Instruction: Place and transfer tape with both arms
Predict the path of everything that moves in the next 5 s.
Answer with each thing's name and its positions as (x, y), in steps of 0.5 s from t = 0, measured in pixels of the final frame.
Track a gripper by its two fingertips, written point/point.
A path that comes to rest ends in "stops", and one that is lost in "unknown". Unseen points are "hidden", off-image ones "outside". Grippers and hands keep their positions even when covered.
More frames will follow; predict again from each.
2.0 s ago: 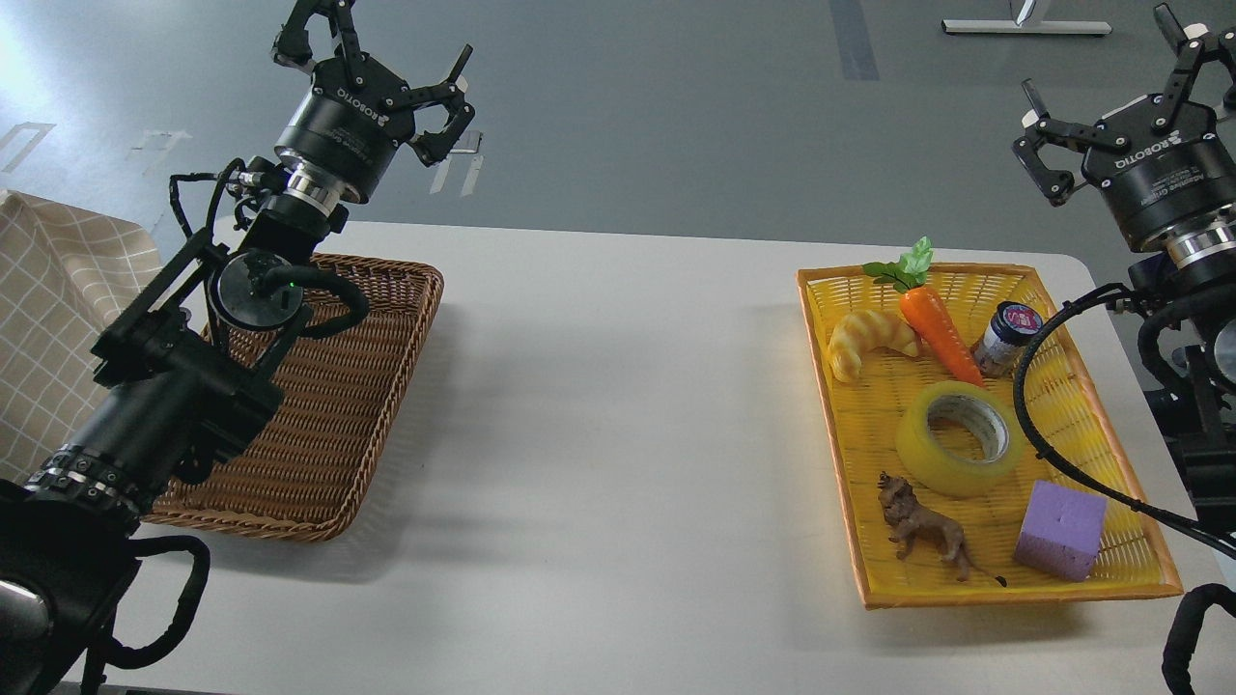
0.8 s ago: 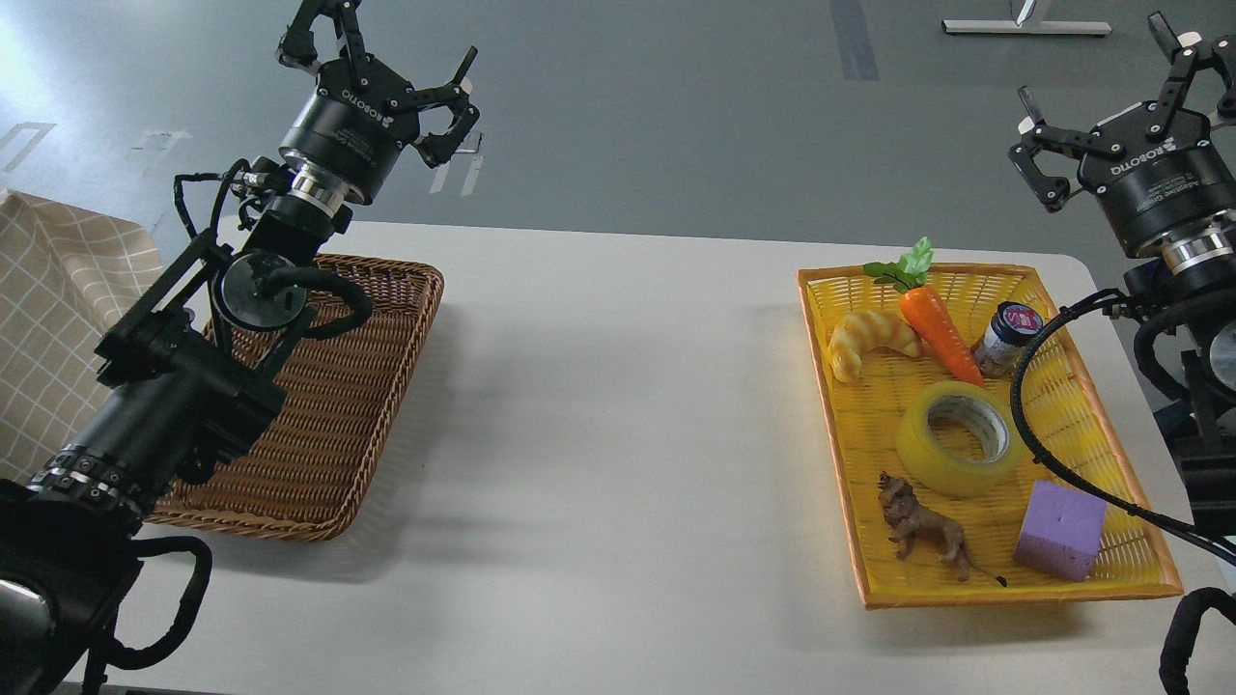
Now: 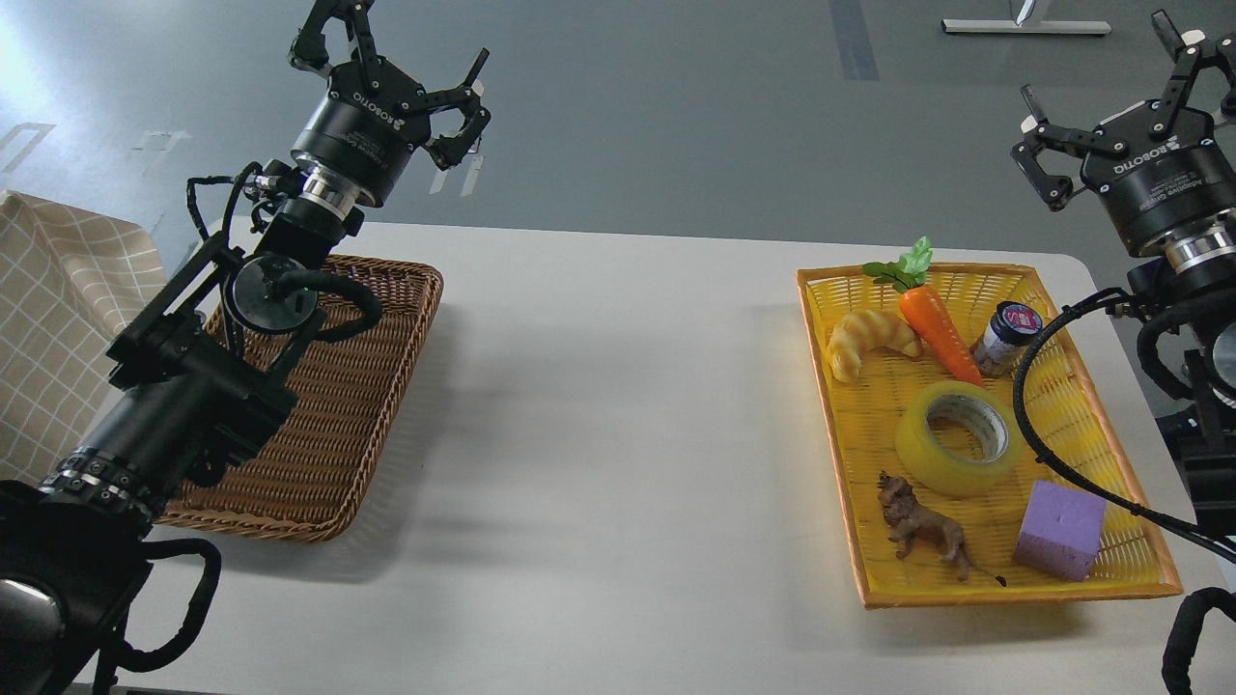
robot's right gripper: (1159, 15)/(1037, 81) (1156, 16)/(1034, 82) (1158, 14)/(1035, 80) (1162, 11)/(1039, 78) (1163, 12)/(1040, 79) (1180, 16)/(1058, 90) (1151, 35)/(1045, 118) (1126, 78)/(1061, 170) (1058, 118)/(1058, 203) (1000, 210)/(1051, 262) (998, 250)/(1073, 270)

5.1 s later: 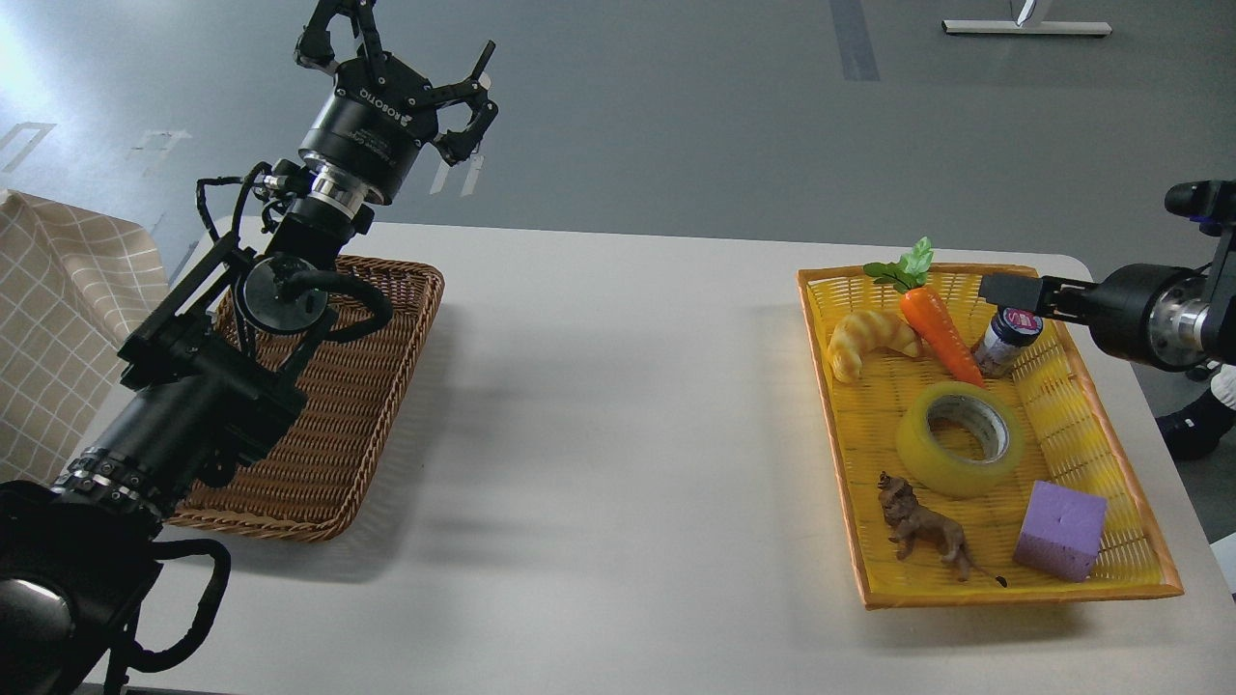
yellow tape roll: (960, 438) (960, 438) (960, 438) (960, 438) (960, 438) (948, 410) (912, 320) (875, 231) (757, 281) (691, 351) (676, 380)
robot's right gripper: (986, 274)/(1062, 290) (983, 362)/(1060, 372) (980, 394)/(1056, 400) (984, 422)/(1051, 425) (977, 427)/(1024, 429) (983, 432)/(999, 433) (1012, 380)/(1012, 380) (951, 229)/(951, 229) (774, 283)/(774, 283) (714, 338)/(714, 338) (708, 366)/(708, 366)

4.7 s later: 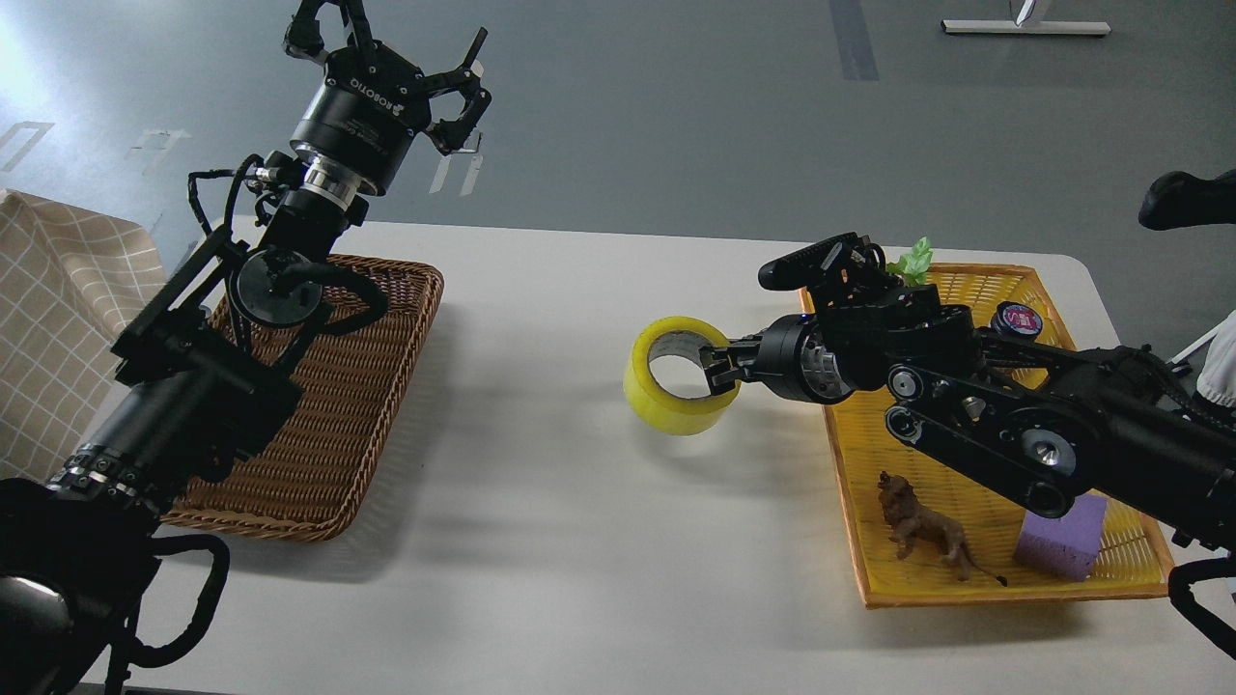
yellow tape roll: (682, 375) (670, 385) (661, 396) stops
robot's left gripper: outside/(472, 28) outside/(472, 25) outside/(474, 28) outside/(473, 28) outside/(472, 27) outside/(475, 36) outside/(481, 45) outside/(474, 49) outside/(469, 46) outside/(483, 43) (560, 3)/(558, 80)
robot's right gripper: (710, 357)/(710, 357) (692, 370)/(692, 370) (687, 382)/(687, 382) (671, 395)/(700, 384) (659, 407)/(722, 385) (690, 271)/(761, 261) outside/(914, 44) outside outside/(969, 2) outside/(893, 38) outside/(892, 42)

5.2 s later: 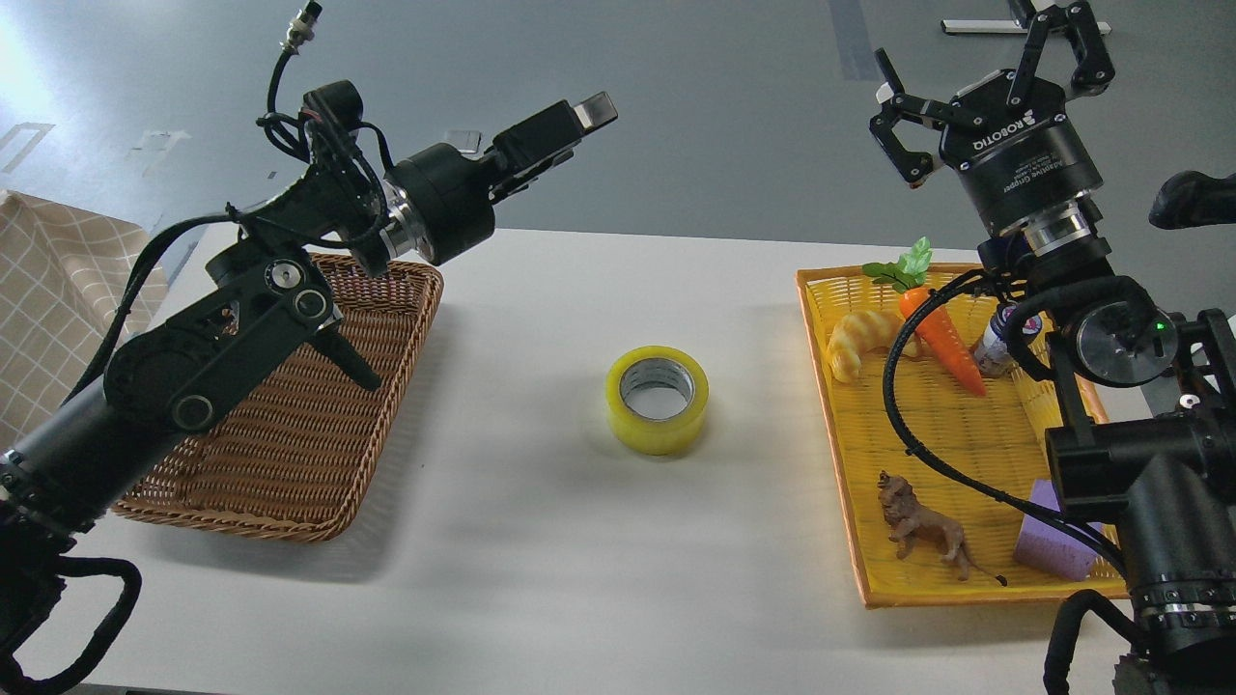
yellow tape roll: (659, 400) (659, 400) (659, 400) (659, 400) (659, 400) (644, 401) (658, 374) (561, 299) (450, 289) (368, 326) (293, 361)
robot's left gripper: (602, 88)/(567, 131) (622, 251)/(557, 231) (653, 335)/(592, 295) (649, 378)/(589, 339) (645, 383)/(594, 352) (627, 383)/(610, 373) (631, 361)/(631, 361) (552, 264)/(552, 264) (390, 236)/(390, 236) (298, 284)/(298, 284) (259, 333)/(259, 333)
robot's right gripper: outside/(890, 44) outside/(890, 61) outside/(890, 56) outside/(891, 59) outside/(890, 66) (1006, 0)/(890, 67) (1007, 3)/(891, 69) (1006, 8)/(891, 73) (1000, 22)/(887, 86) (999, 23)/(887, 87) (985, 31)/(875, 95)

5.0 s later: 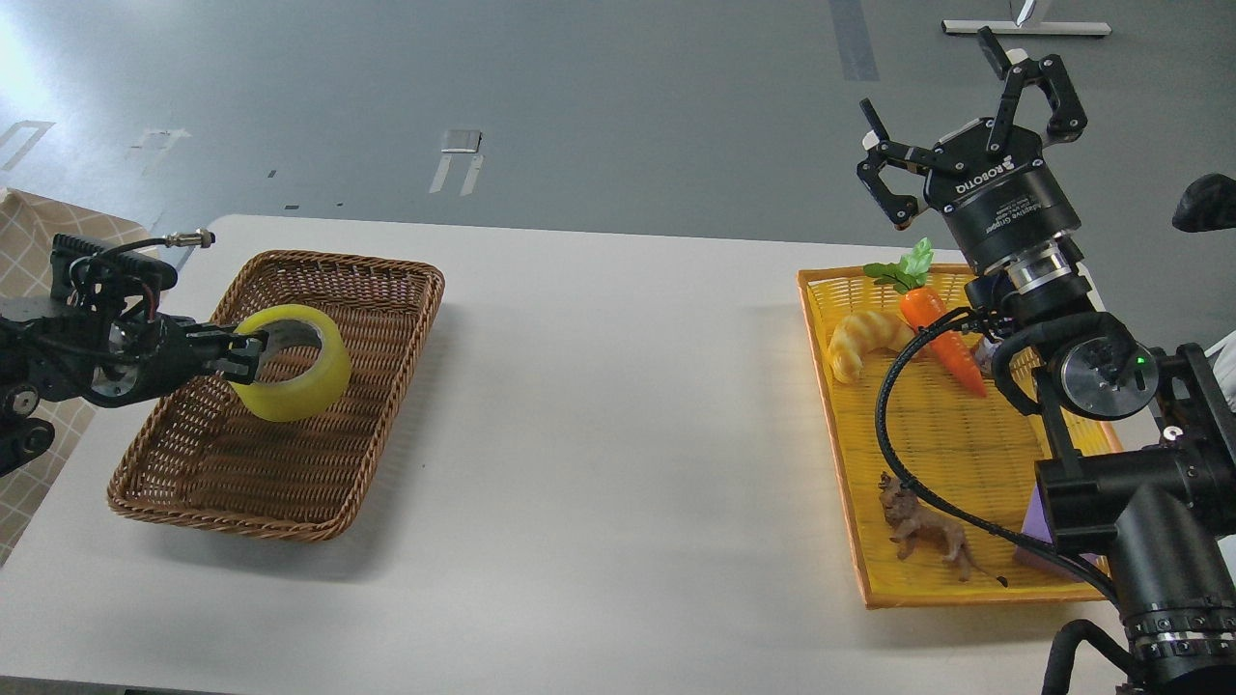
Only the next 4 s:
yellow tape roll: (290, 363) (276, 378) (273, 388) stops
robot's left gripper: (256, 336)/(256, 336) (242, 355)/(242, 355) (235, 365)/(235, 365) (262, 374)/(208, 360) (277, 344)/(207, 332) (335, 47)/(294, 103) outside outside outside/(497, 10)
robot's right gripper: (985, 31)/(875, 95) (982, 33)/(872, 97) (981, 38)/(872, 101) (981, 38)/(872, 101) (981, 38)/(872, 101) (984, 31)/(873, 95) (997, 17)/(884, 84) (1009, 4)/(894, 74) (1036, 1)/(920, 74)

